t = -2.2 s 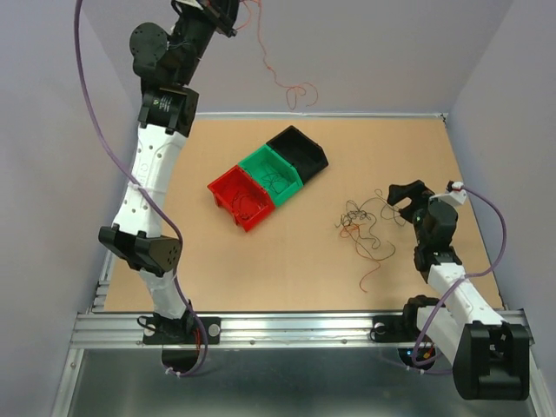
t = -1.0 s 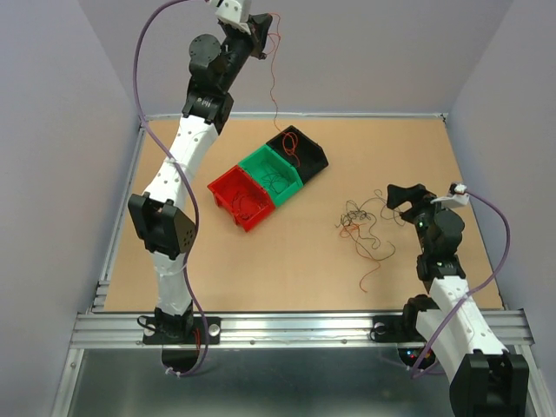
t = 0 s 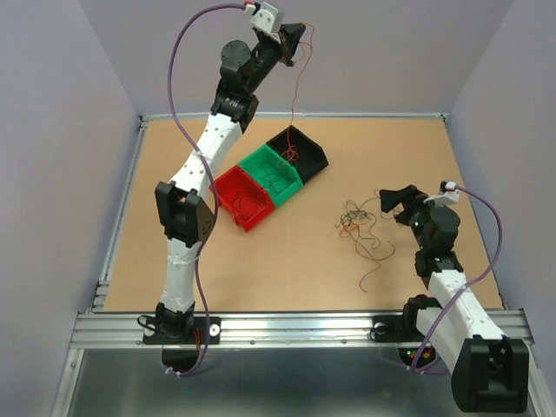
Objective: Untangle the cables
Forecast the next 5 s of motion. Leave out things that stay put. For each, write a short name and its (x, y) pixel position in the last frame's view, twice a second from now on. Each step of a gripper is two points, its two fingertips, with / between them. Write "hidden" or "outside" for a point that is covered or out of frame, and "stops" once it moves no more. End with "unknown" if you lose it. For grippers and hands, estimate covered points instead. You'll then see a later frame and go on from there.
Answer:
long orange cable: (296, 106) (296, 121) (295, 134) (293, 142) (298, 153) (302, 162) (302, 161) (299, 158) (296, 155) (297, 161) (296, 163)
robot's left gripper: (301, 25)/(301, 25) (301, 25)/(301, 25) (286, 95)/(286, 95) (297, 90)/(297, 90) (309, 136)/(309, 136) (318, 163)/(318, 163) (335, 173)/(335, 173) (294, 144)/(294, 144) (299, 145)/(299, 145) (310, 168)/(310, 168) (294, 160)/(295, 162)

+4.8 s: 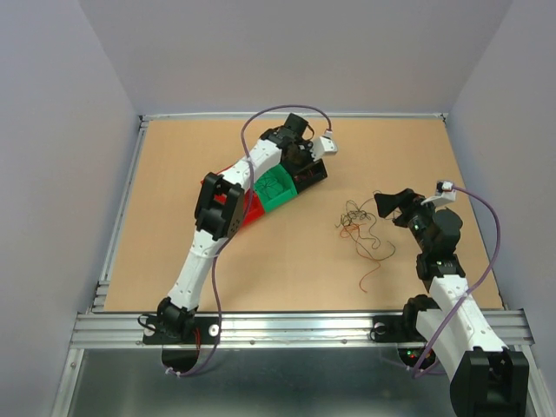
thin black cable: (372, 211) (372, 211) (372, 211) (372, 211) (371, 211) (371, 211) (355, 205) (341, 190) (316, 167) (309, 139) (332, 134)
dark brown cable: (361, 224) (361, 224) (361, 224) (361, 224) (361, 224) (361, 224) (361, 224) (359, 225) (335, 219) (309, 192) (313, 198)
dark brown cable: (364, 236) (364, 236) (364, 236) (364, 236) (364, 236) (364, 236) (364, 236) (363, 236) (344, 231) (314, 206) (316, 213)
short orange cable: (361, 248) (361, 248) (361, 248) (361, 248) (361, 248) (361, 248) (361, 248) (360, 248) (345, 242) (305, 216) (306, 218)
robot's left gripper: (306, 174)/(306, 174) (296, 136)/(302, 147) (276, 128)/(288, 142) (269, 145)/(288, 160) (261, 146)/(283, 162) (255, 142)/(278, 159) (238, 137)/(265, 152) (229, 134)/(258, 147) (199, 130)/(229, 134) (255, 149)/(275, 168) (315, 159)/(329, 180)
robot's right gripper: (375, 194)/(395, 199) (375, 195)/(395, 200) (369, 200)/(387, 206) (380, 197)/(402, 209) (374, 197)/(399, 209) (386, 205)/(386, 205) (371, 169)/(371, 169) (335, 147)/(335, 147) (304, 104)/(304, 104) (308, 87)/(308, 87) (333, 76)/(333, 76)

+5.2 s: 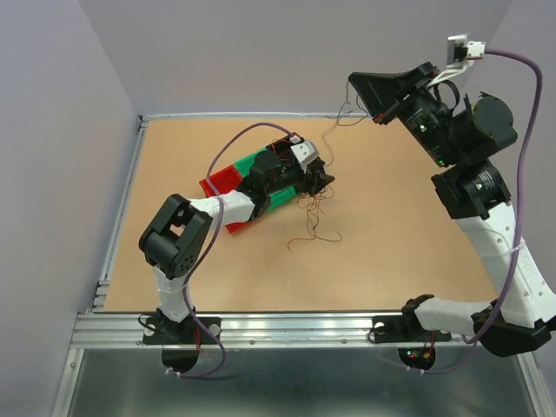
thin black cable: (340, 132) (372, 110) (365, 117) (312, 138) (289, 160) (279, 167) (284, 154) (286, 153) (271, 177) (270, 181) (269, 182)
robot's left gripper: (325, 163)/(335, 178) (352, 221)/(358, 239) (256, 123)/(280, 136) (200, 125)/(229, 129) (199, 130)/(227, 134) (199, 128)/(227, 133) (208, 131)/(234, 139) (214, 134)/(239, 144) (213, 134)/(238, 144) (206, 136)/(232, 144) (203, 134)/(230, 141)
robot's right gripper: (352, 71)/(352, 71) (439, 43)/(439, 43) (369, 67)/(369, 67) (317, 99)/(317, 99) (280, 121)/(280, 121) (270, 134)/(270, 134) (280, 109)/(280, 109) (279, 111)/(279, 111) (258, 154)/(258, 154) (261, 159)/(261, 159) (259, 172)/(259, 172)

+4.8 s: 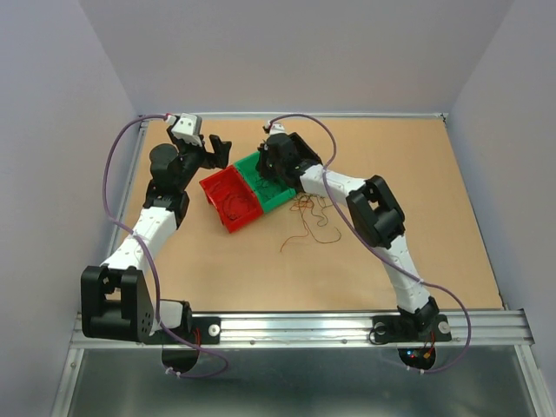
dark brown cable: (317, 202) (317, 202) (317, 202) (317, 202) (317, 202) (315, 202) (341, 205) (332, 187) (320, 171) (332, 159) (396, 94)
dark brown cable: (313, 218) (313, 218) (313, 218) (313, 218) (313, 218) (311, 219) (328, 222) (325, 214) (308, 197) (309, 199) (331, 235)
short orange cable: (301, 220) (301, 220) (301, 220) (301, 220) (301, 220) (298, 222) (315, 226) (315, 219) (300, 213) (306, 210) (328, 246)
robot's left gripper: (203, 135)/(230, 142) (205, 135)/(231, 142) (203, 134)/(230, 142) (230, 141)/(256, 154) (270, 171)/(288, 191) (271, 170)/(288, 191) (276, 167)/(291, 192) (276, 169)/(291, 198) (293, 152)/(306, 181) (315, 171)/(315, 171) (337, 229)/(337, 229)
robot's right gripper: (258, 167)/(258, 167) (261, 176)/(261, 176) (255, 155)/(263, 153) (287, 170)/(308, 167) (323, 205)/(349, 205) (328, 200)/(328, 200) (355, 194)/(355, 194) (346, 166)/(346, 166) (331, 135)/(331, 135) (345, 123)/(345, 123) (458, 47)/(458, 47)

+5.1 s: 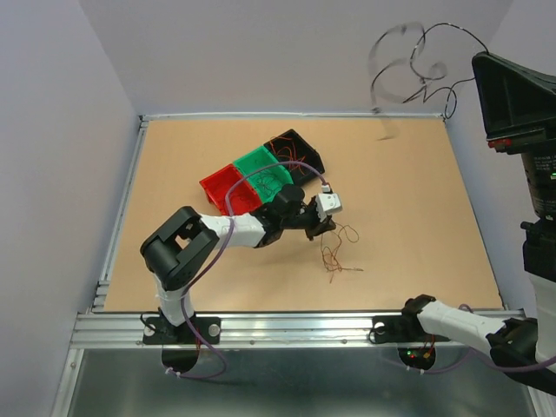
dark brown cable: (417, 71) (356, 118) (283, 148) (246, 180) (238, 198) (235, 202) stops
dark brown cable: (338, 248) (343, 252) (347, 256) stops
short orange cable: (334, 260) (331, 249) stops
robot's left gripper: (336, 226)/(336, 227) (299, 158)/(313, 180) (192, 138)/(219, 147) (171, 150)/(199, 152) (169, 149)/(197, 151) (170, 149)/(197, 151) (172, 149)/(200, 152) (183, 151)/(210, 159) (275, 177)/(291, 200) (339, 200)/(344, 227) (349, 229)/(350, 252)
robot's right gripper: (478, 44)/(478, 44) (375, 77)/(375, 77) (298, 117)/(298, 117) (251, 155)/(251, 155) (241, 173)/(241, 173) (228, 194)/(228, 194) (232, 197)/(235, 195) (235, 177)/(248, 169) (335, 180)/(362, 182) (371, 184)/(398, 196) (403, 187)/(425, 205)

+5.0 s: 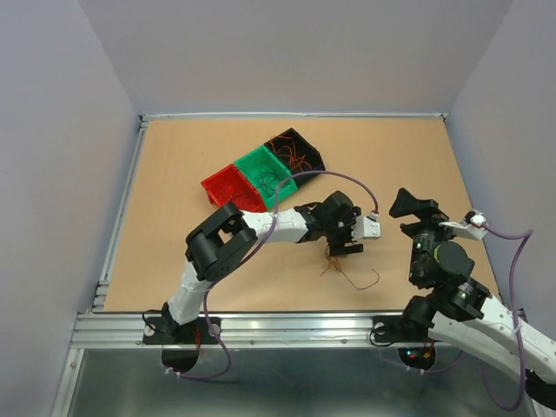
dark brown cable: (347, 256) (341, 249) (303, 218) (288, 209) (279, 214) (272, 181) (249, 167) (236, 166) (227, 168) (230, 185) (233, 200)
short orange cable: (331, 246) (327, 245) (294, 221) (286, 219) (283, 217) (282, 216) (306, 210) (335, 202) (358, 195) stops
robot's left gripper: (350, 229)/(350, 252) (344, 225)/(344, 225) (316, 170)/(316, 170) (304, 167)/(304, 167) (295, 157)/(295, 157) (279, 144)/(279, 144) (135, 101)/(135, 101) (196, 120)/(196, 120) (219, 140)/(219, 140) (227, 164)/(227, 164) (232, 173)/(232, 173)
robot's right gripper: (403, 187)/(425, 205) (405, 188)/(427, 205) (334, 195)/(362, 191) (286, 220)/(303, 203) (278, 215)/(287, 205) (283, 208)/(283, 208) (359, 182)/(359, 182) (368, 190)/(368, 190) stops

